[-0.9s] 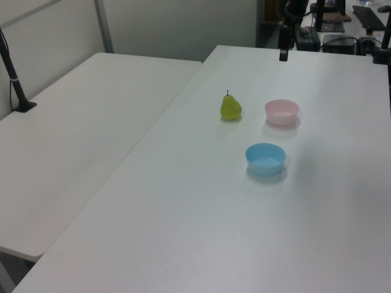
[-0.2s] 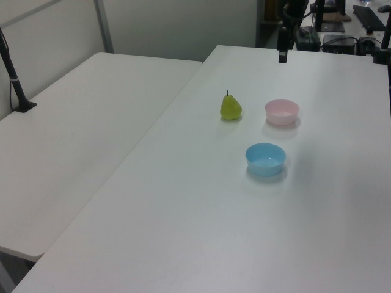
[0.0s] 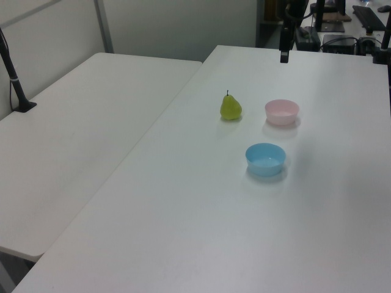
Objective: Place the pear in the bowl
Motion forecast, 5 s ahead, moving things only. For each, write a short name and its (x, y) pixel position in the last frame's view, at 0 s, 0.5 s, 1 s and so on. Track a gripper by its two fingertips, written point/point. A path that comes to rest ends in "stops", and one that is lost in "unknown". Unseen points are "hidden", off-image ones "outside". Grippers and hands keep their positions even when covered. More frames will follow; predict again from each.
green pear: (231, 108) (231, 108) (231, 108) (231, 108) (231, 107) (229, 103) (232, 93) (255, 82) (277, 91) (281, 103) (283, 106)
gripper: (289, 49)/(284, 62) (271, 60)/(266, 73) (252, 78)/(246, 91) (243, 89)/(237, 102) (236, 102)/(230, 115) (233, 104)/(229, 113) (234, 89)/(229, 99) (258, 80)/(253, 89) (281, 89)/(277, 99) (284, 100)/(281, 110) (285, 104)/(281, 115)

